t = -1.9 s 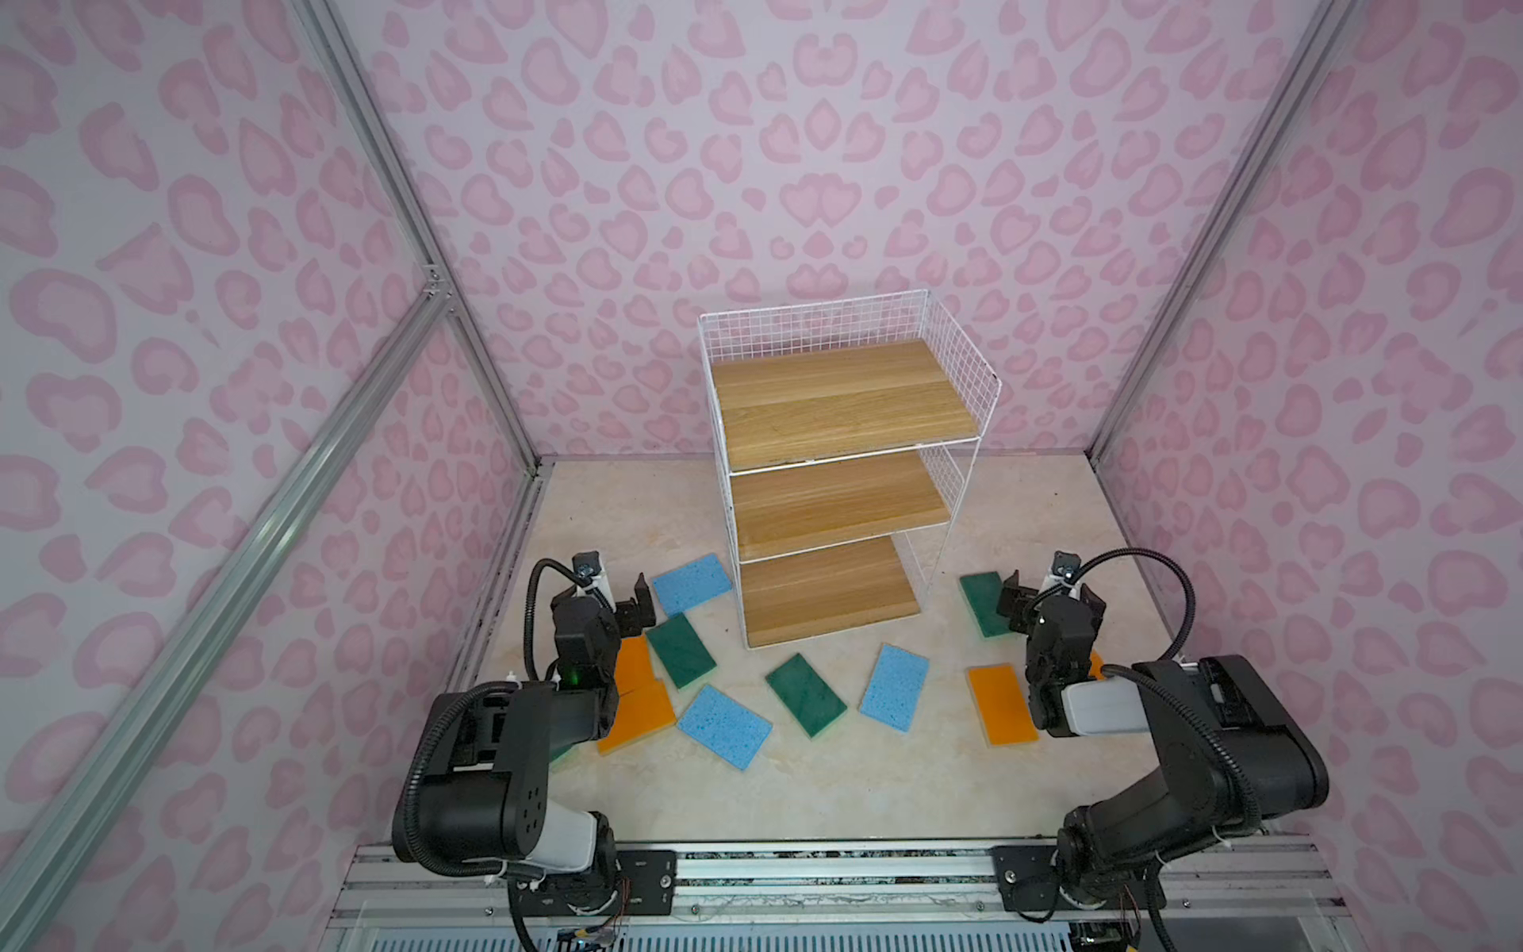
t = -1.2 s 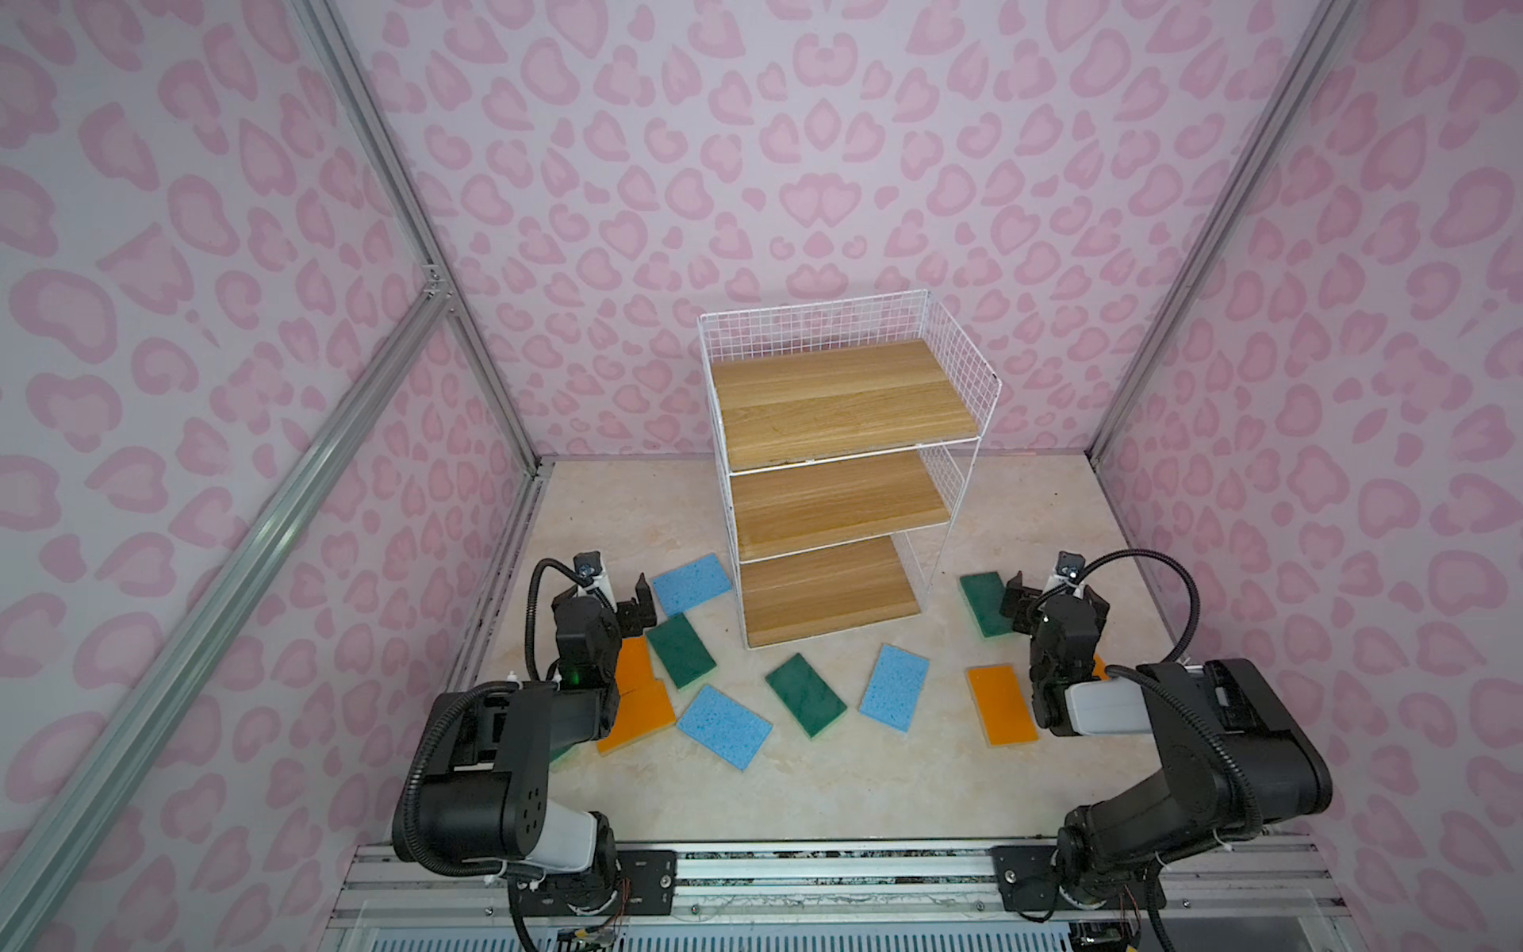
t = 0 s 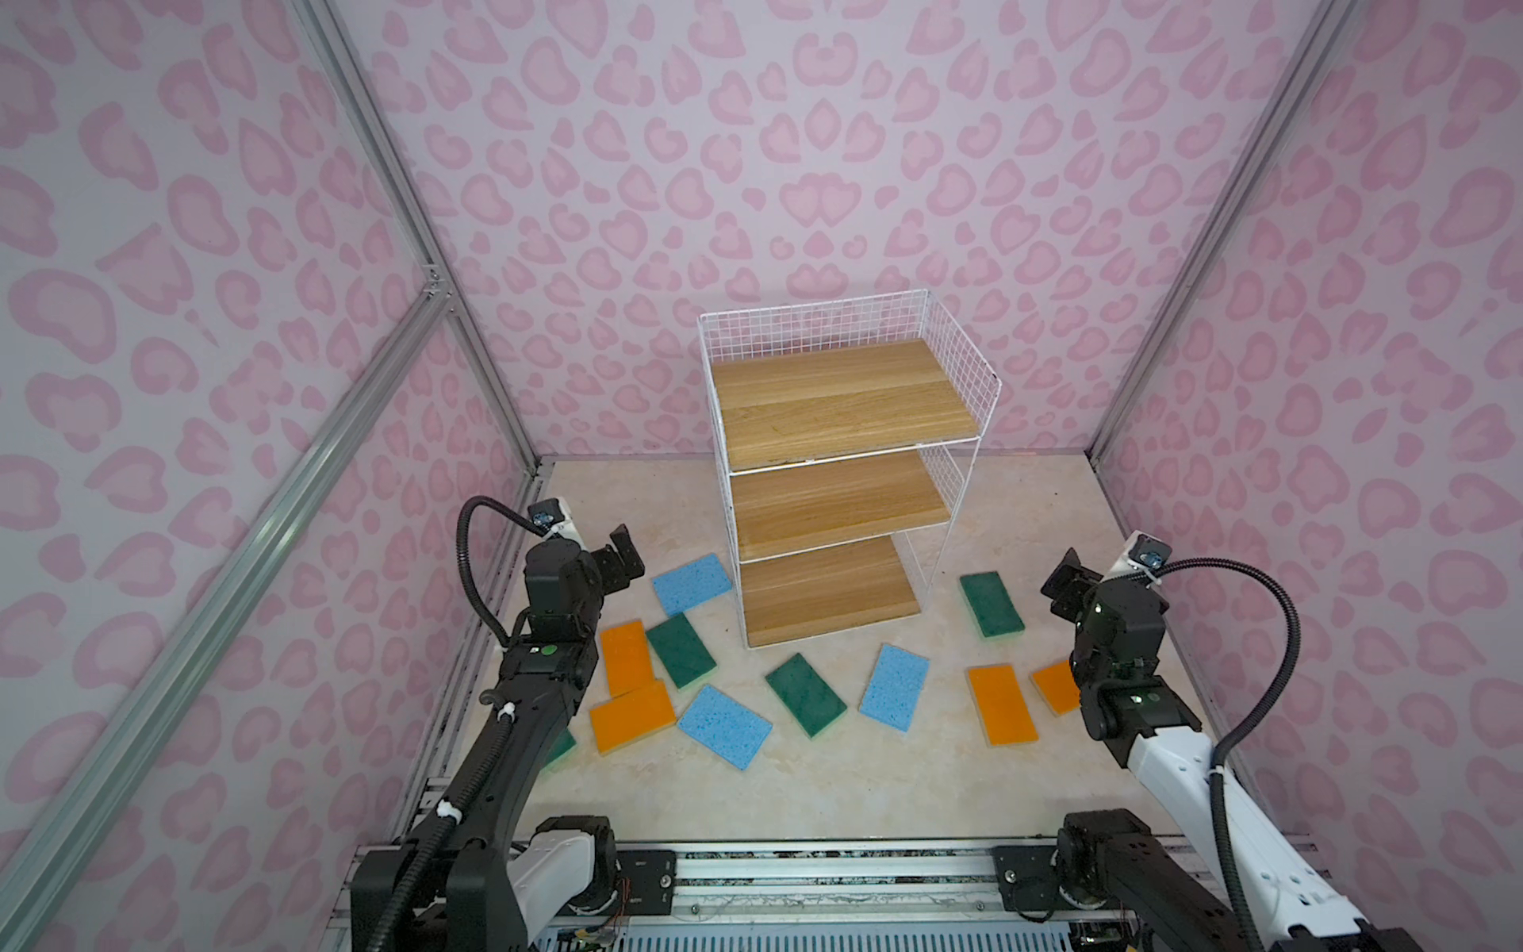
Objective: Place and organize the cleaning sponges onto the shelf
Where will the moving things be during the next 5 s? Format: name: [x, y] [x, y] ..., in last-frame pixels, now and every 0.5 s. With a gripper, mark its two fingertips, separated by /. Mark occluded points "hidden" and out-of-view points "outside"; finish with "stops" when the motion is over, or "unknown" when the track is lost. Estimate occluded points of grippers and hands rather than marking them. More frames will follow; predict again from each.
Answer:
green sponge: [804, 693] [804, 693] [804, 693] [804, 693] [813, 693] [824, 681] [820, 671] [823, 659] stops
robot's left gripper: [568, 548]/[627, 529] [664, 667]/[714, 654] [729, 693]/[768, 685] [767, 693]/[801, 686] [786, 687]/[798, 684] [800, 666]/[802, 666] [794, 653]/[795, 652] [801, 644]/[803, 644] [805, 640]/[807, 640] [797, 644]/[801, 643] [742, 670]/[793, 658]
robot's right gripper: [1069, 552]/[1129, 579] [976, 614]/[1027, 625] [925, 665]/[957, 670] [933, 653]/[963, 661] [924, 658]/[955, 665] [907, 667]/[941, 672] [883, 683]/[906, 683] [852, 690]/[868, 689] [849, 683]/[855, 684] stops

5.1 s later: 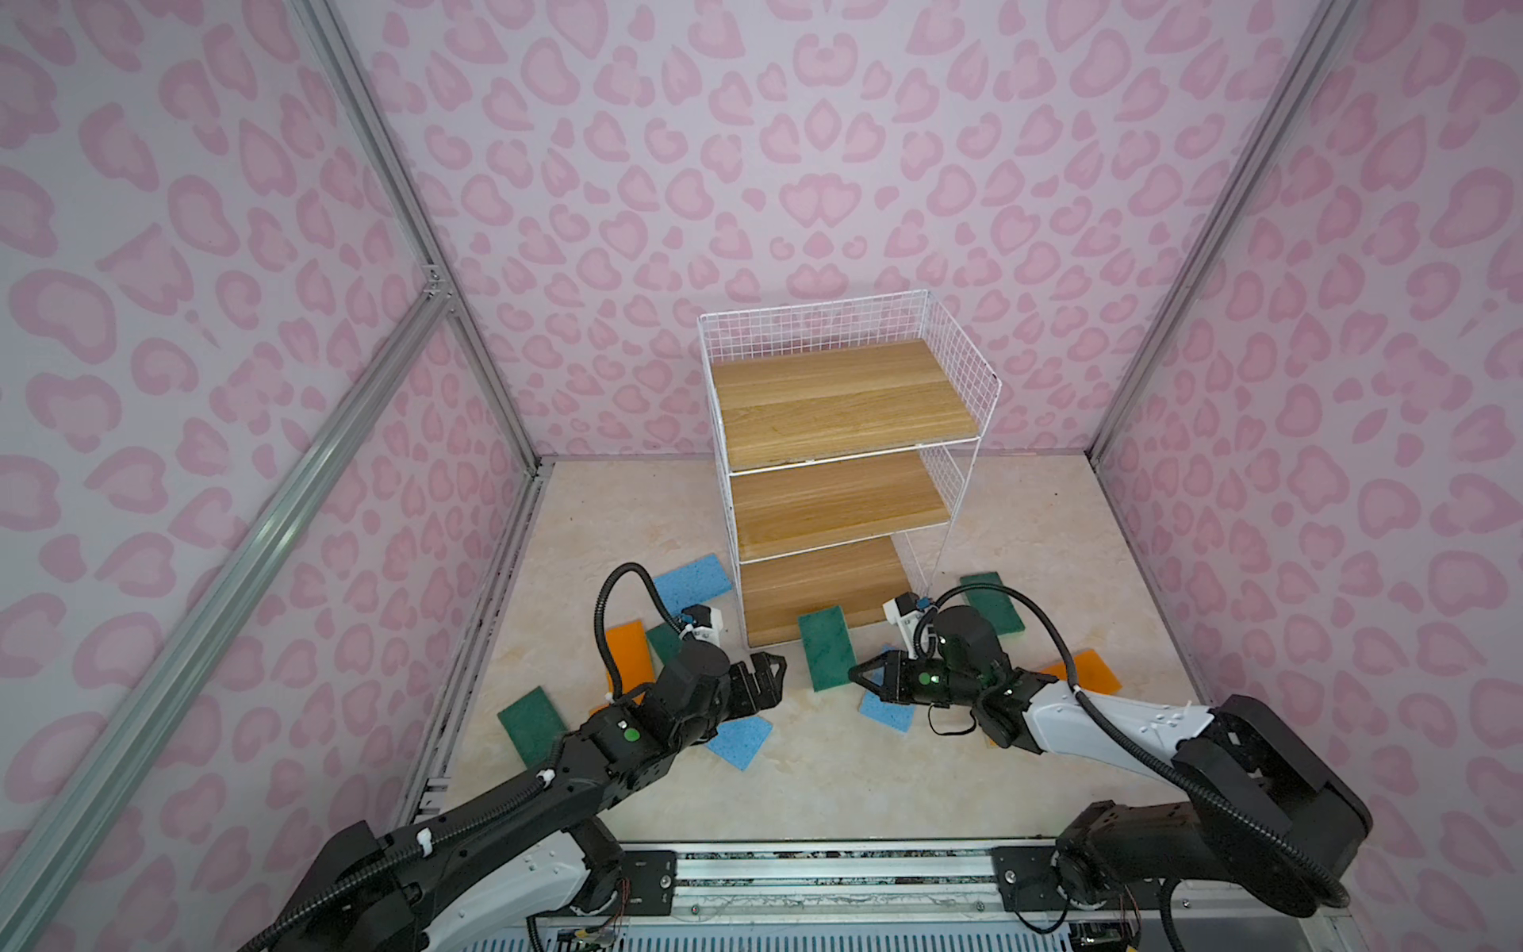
green sponge: [828, 647] [819, 619] [776, 602] stops
robot's left gripper: [733, 675]/[784, 662] [701, 694]/[755, 681] [683, 705]/[739, 691] [671, 706]/[728, 692] [666, 707]/[722, 693] [651, 704]/[709, 684] [649, 689]/[681, 674] [665, 670]/[688, 658] [668, 674]/[690, 662] [679, 673]/[690, 667] [689, 661]/[691, 659]
robot's right gripper: [850, 674]/[852, 674] [839, 648]/[840, 648] [797, 624]/[798, 624] [781, 618]/[782, 619] [775, 620]/[788, 624] [778, 618]/[803, 624] [798, 629]/[825, 632] [829, 633]/[856, 637] [841, 637]/[868, 642] stops

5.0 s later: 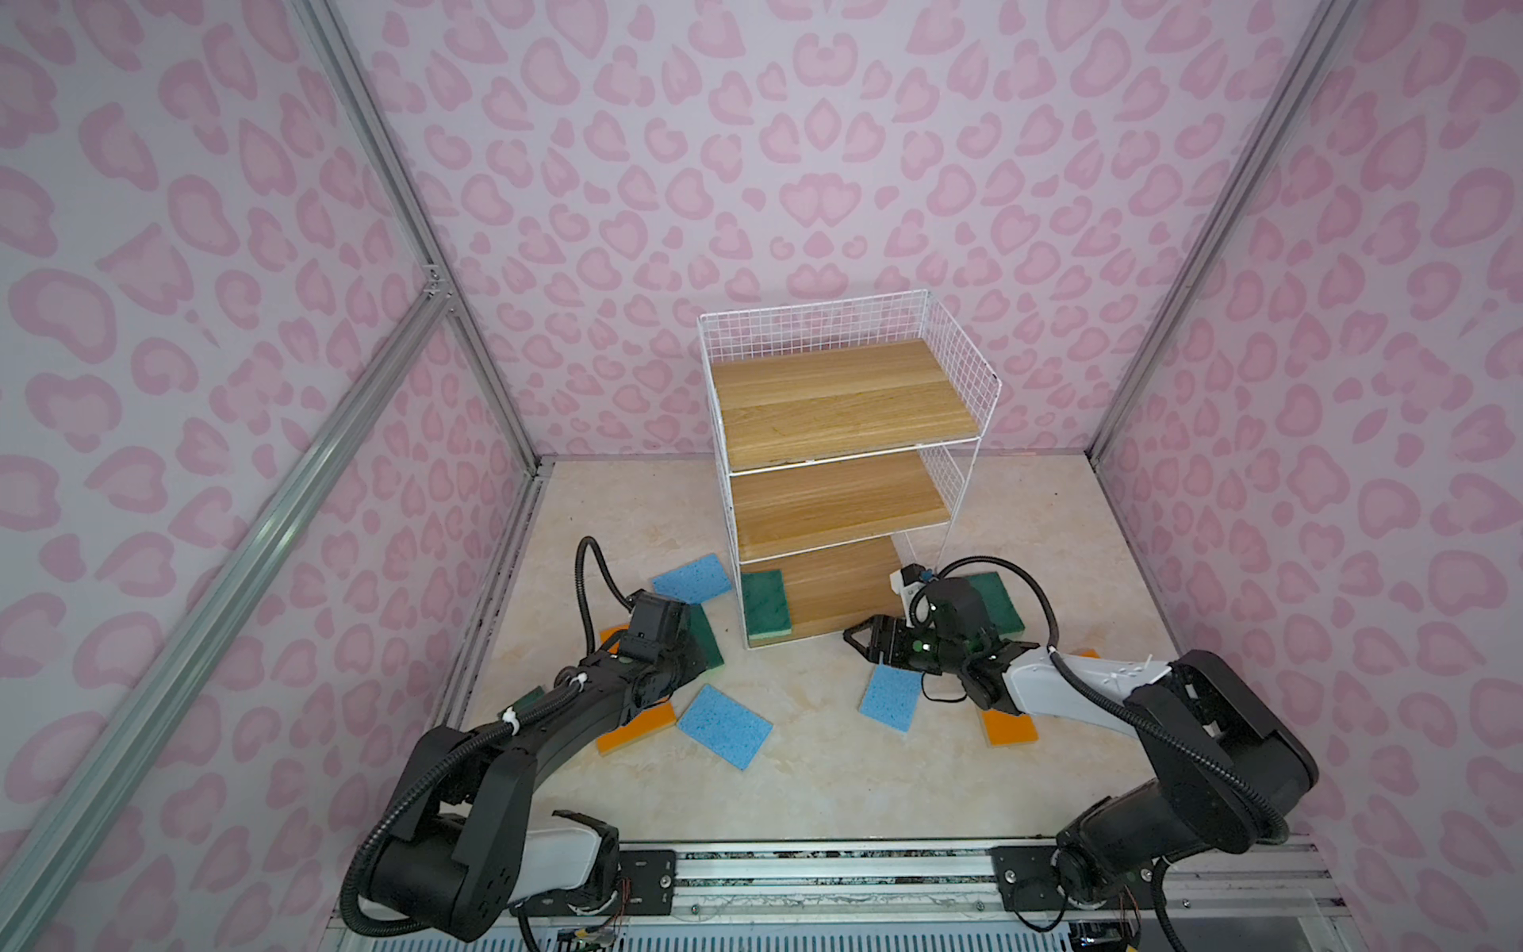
green sponge: [693, 640] [693, 631] [695, 669] [705, 664] [711, 661] [709, 657] [710, 657] [727, 657] [752, 659] [798, 636] [827, 617]
robot's left gripper: [689, 659]/[691, 658] [688, 653]/[691, 651] [692, 693]/[695, 691] [702, 689]/[704, 687] [710, 687]/[712, 685] [710, 684]/[712, 682] [709, 684]/[713, 680] [698, 692]/[733, 668] stops
robot's right gripper: [845, 635]/[872, 641] [831, 643]/[859, 646] [806, 679]/[834, 676] [767, 696]/[792, 693] [734, 697]/[756, 695] [728, 689]/[742, 688] [737, 687]/[739, 687] [757, 687]/[758, 687] [785, 684]/[785, 684] [826, 665]/[827, 665] [854, 646]/[855, 646]

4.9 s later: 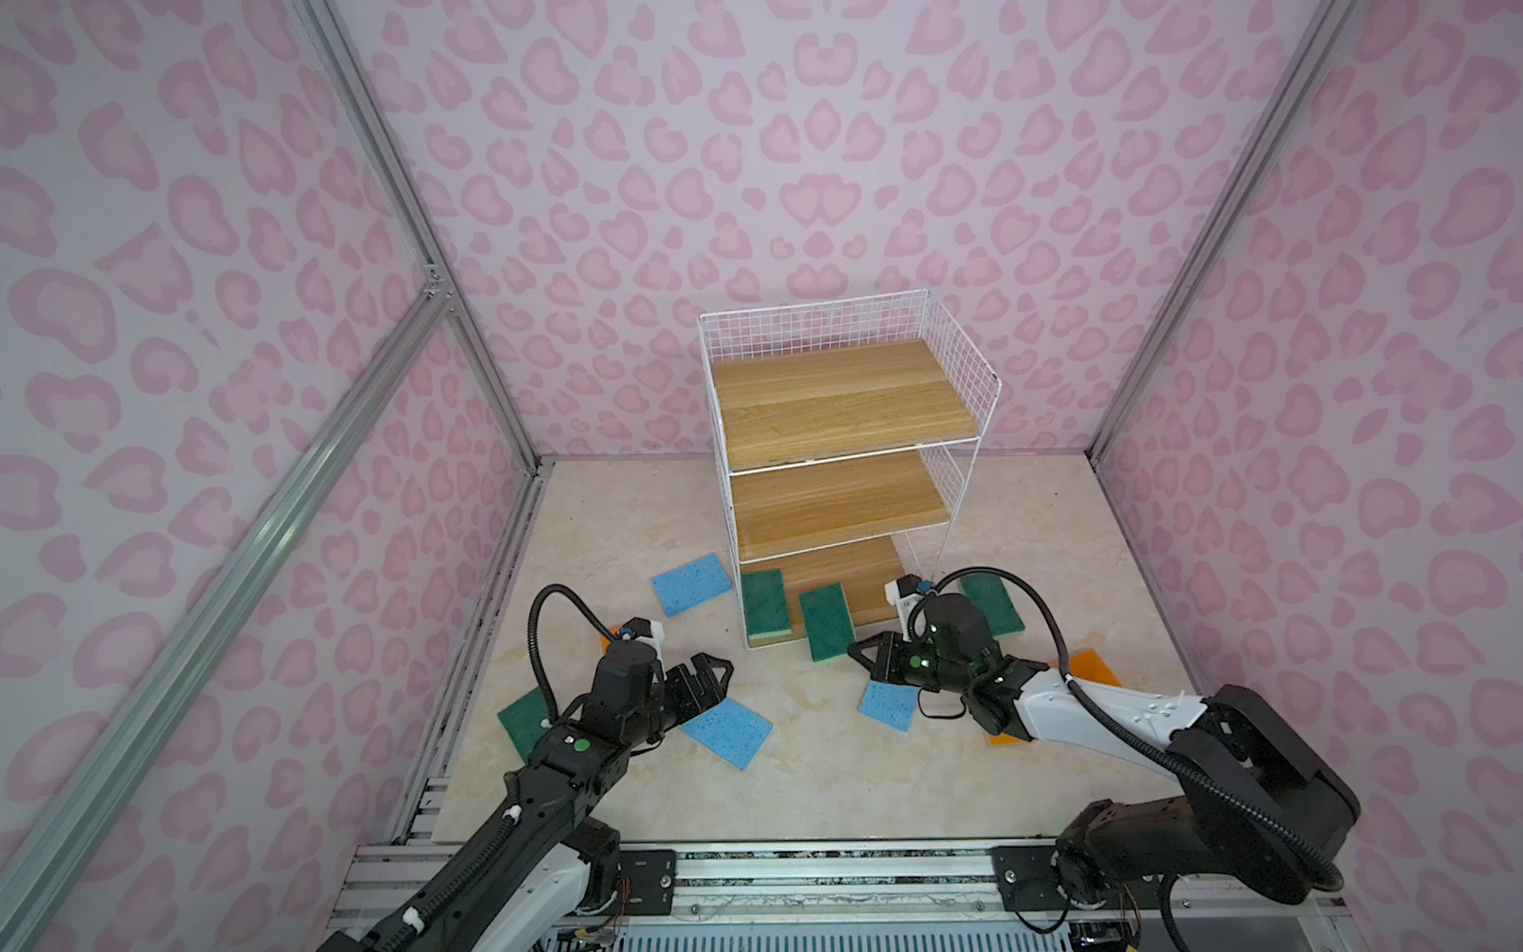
green sponge: [826, 621] [831, 604] [817, 591] stops
robot's left gripper: [689, 691]/[731, 667] [685, 685]/[731, 662] [682, 681]/[730, 660] [680, 680]/[729, 660] [680, 679]/[729, 659] [654, 672]/[703, 645] [572, 698]/[612, 645] [526, 741]/[551, 677] [516, 758]/[537, 693] [514, 762]/[534, 696] [522, 735]/[534, 700]
robot's right gripper: [849, 651]/[850, 651] [858, 632]/[859, 632] [837, 611]/[837, 611] [830, 608]/[834, 609] [822, 608]/[846, 615] [826, 609]/[856, 617] [843, 627]/[874, 632] [845, 636]/[875, 641] stops

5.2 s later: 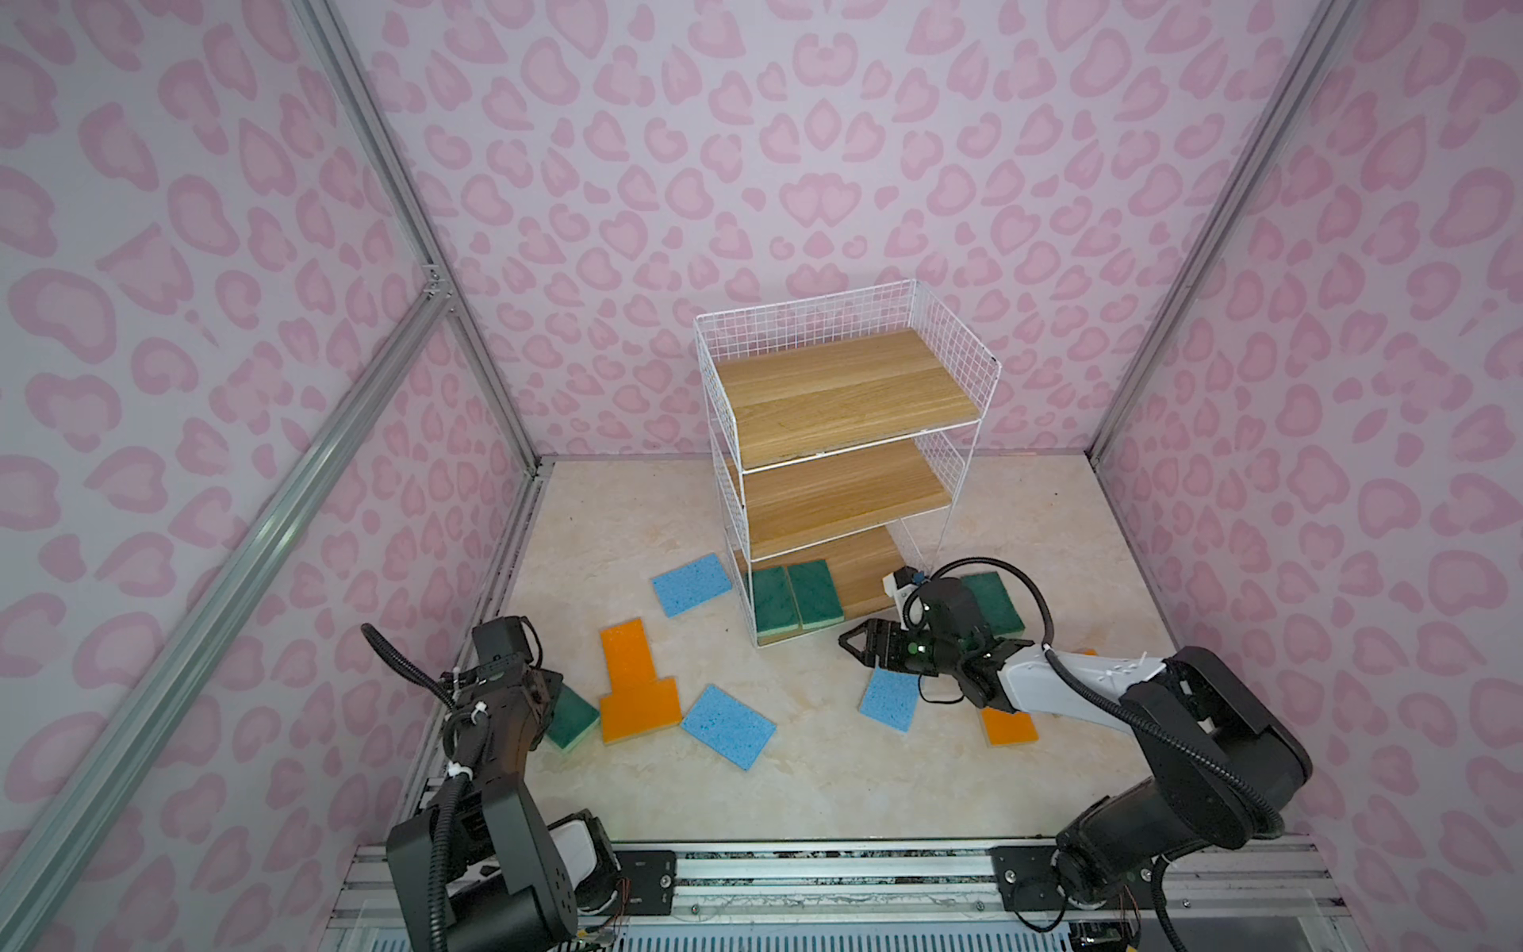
green sponge: [559, 712] [562, 709] [562, 709] [563, 707] [569, 700] [576, 681] [605, 667] [663, 665] [688, 655] [700, 650] [702, 650]
robot's left gripper: [526, 724]/[537, 699] [515, 698]/[533, 664] [530, 717]/[566, 659] [532, 706]/[565, 659] [547, 685]/[553, 678] [546, 665]/[549, 661] [575, 640]/[578, 636] [646, 640]/[649, 636] [668, 629]/[671, 626] [680, 627]/[683, 624] [684, 627]/[688, 623]
robot's right gripper: [840, 641]/[868, 646] [839, 641]/[868, 646] [836, 643]/[868, 649] [836, 643]/[867, 647] [838, 641]/[868, 645] [838, 642]/[868, 646] [832, 647]/[857, 648] [786, 691]/[806, 685] [740, 679]/[760, 674] [728, 673]/[744, 671] [721, 672]/[732, 672]

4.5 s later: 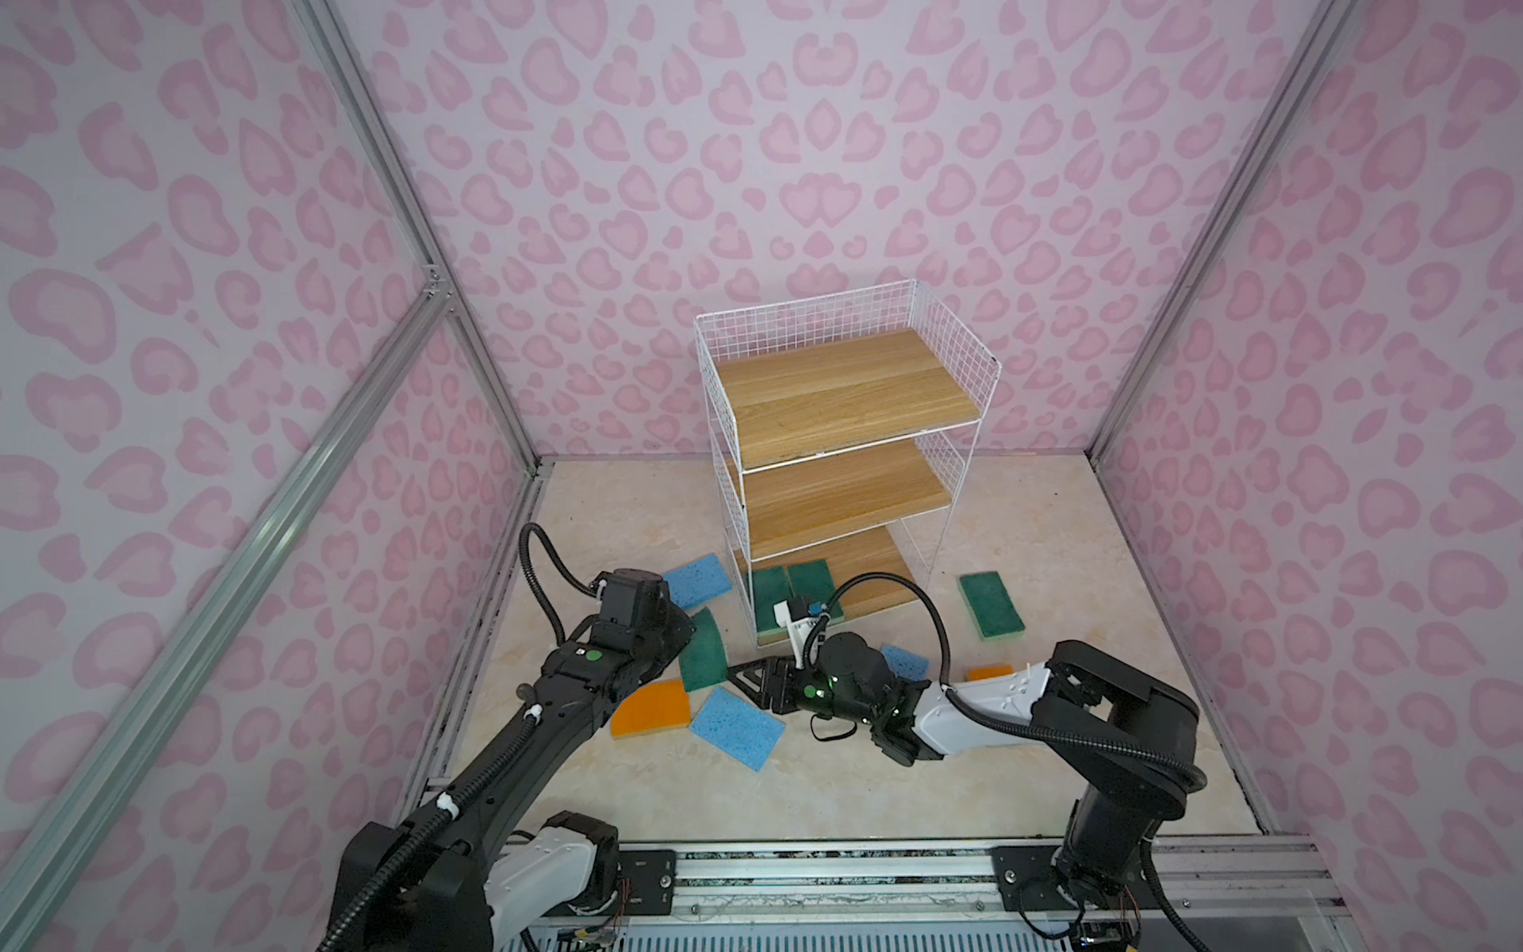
green sponge: [700, 650] [702, 650] [704, 650] [710, 650] [750, 646] [835, 627] [890, 593] [885, 584] [870, 579] stops
robot's left gripper: [680, 627]/[683, 624] [684, 627]/[688, 623] [686, 625]/[690, 622] [675, 636]/[699, 611] [647, 644]/[695, 610] [641, 657]/[694, 631] stops
robot's right gripper: [728, 673]/[744, 671] [721, 672]/[732, 672] [726, 670]/[727, 670] [732, 669]/[733, 669] [770, 679]/[771, 679] [861, 656]/[862, 656] [920, 619]/[922, 619] [894, 611]/[895, 611] [879, 597]/[880, 597] [865, 589]/[892, 593] [870, 608]/[901, 618]

